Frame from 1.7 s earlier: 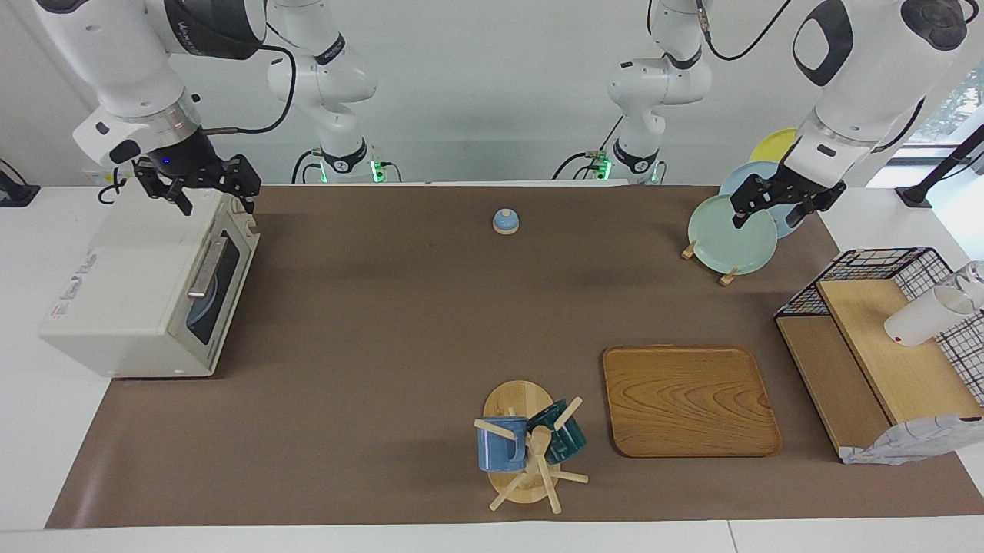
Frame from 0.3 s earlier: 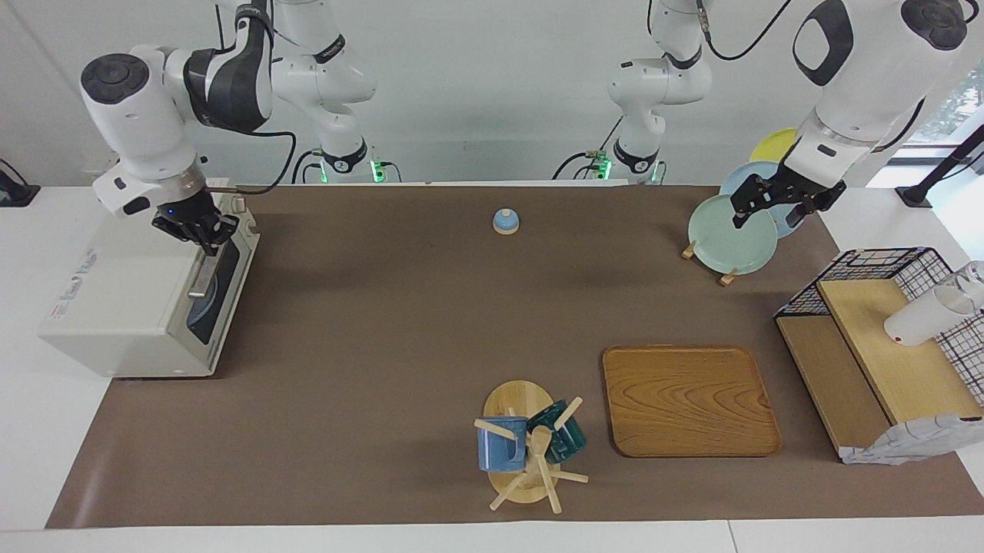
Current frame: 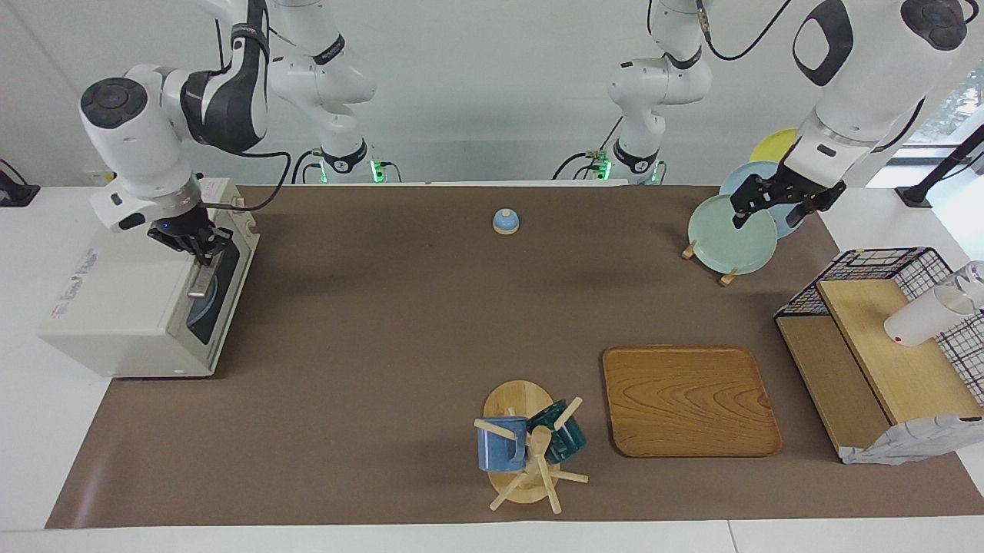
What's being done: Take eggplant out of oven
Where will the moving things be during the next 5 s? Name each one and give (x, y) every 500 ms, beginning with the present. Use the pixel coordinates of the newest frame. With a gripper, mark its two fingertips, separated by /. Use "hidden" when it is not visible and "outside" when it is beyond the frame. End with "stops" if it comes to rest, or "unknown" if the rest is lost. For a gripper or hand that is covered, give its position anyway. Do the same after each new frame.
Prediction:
oven door: (220, 287) (220, 287) (242, 295) (260, 307) stops
light blue plate: (197, 298) (197, 298) (197, 298) (206, 298) (214, 300) (218, 302) (218, 303) (222, 303) (320, 283) (453, 287) (492, 297)
dark purple eggplant: hidden hidden (186, 300) (199, 299) (208, 300) (212, 301) (215, 301) (222, 300) (319, 283) (450, 287) (489, 295)
robot's left gripper: (741, 224)/(791, 222) (741, 224)/(791, 222) (741, 224)/(791, 222) (741, 224)/(791, 222) (741, 224)/(791, 222) (741, 224)/(790, 222) (740, 221)/(790, 220) (742, 221)/(791, 219) (734, 226)/(783, 224) (715, 248)/(759, 245) (703, 264)/(745, 261)
robot's right gripper: (205, 262)/(206, 262) (214, 267)/(214, 267) (275, 286)/(275, 286) (304, 310)/(305, 310) (310, 320)/(311, 320) (270, 298)/(288, 299) (248, 300)/(273, 301) (265, 299)/(266, 299) (361, 274)/(363, 274) (494, 289)/(495, 289) (536, 295)/(537, 295)

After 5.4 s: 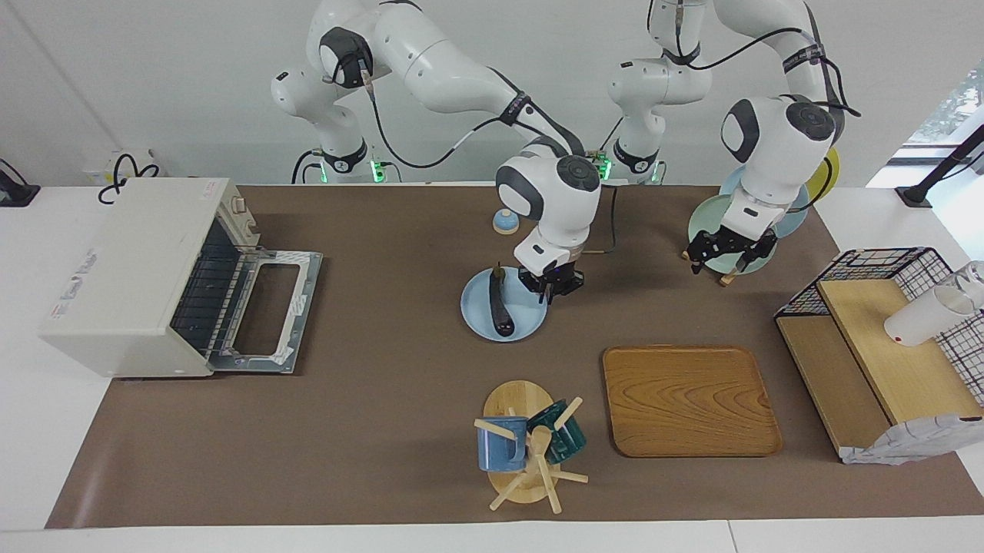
oven door: (266, 312) (266, 312) (266, 312) (266, 312) (266, 312) (264, 309) (248, 300) (225, 290) stops
dark purple eggplant: (501, 303) (503, 303) (503, 303) (503, 303) (503, 303) (504, 304) (566, 321) (662, 347) (702, 382) (705, 404) (700, 401)
robot's left gripper: (698, 273)/(739, 270) (695, 274)/(737, 272) (629, 273)/(671, 274) (528, 292)/(567, 288) (475, 305)/(512, 301) (485, 308)/(502, 306) (535, 309)/(546, 306) (644, 342)/(655, 340) (695, 387)/(706, 385) (688, 401)/(705, 398) (691, 394)/(733, 388)
robot's right gripper: (541, 303)/(550, 304) (481, 298)/(499, 302) (364, 309)/(364, 309) (331, 311)/(332, 311) (317, 312)/(318, 312) (310, 310)/(310, 310) (259, 277)/(260, 277) (213, 260)/(215, 260) (196, 217)/(231, 214) (205, 215)/(261, 212) (196, 215)/(253, 215)

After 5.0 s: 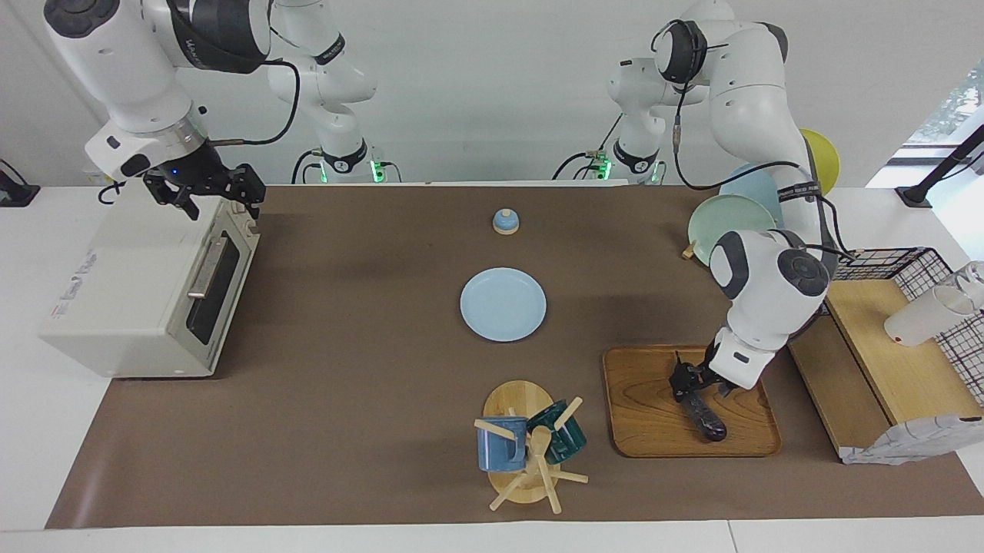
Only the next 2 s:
robot's left gripper: (688, 396)/(730, 390) (709, 306)/(753, 301) (739, 221)/(786, 215) (727, 202)/(774, 195) (727, 198)/(775, 191)

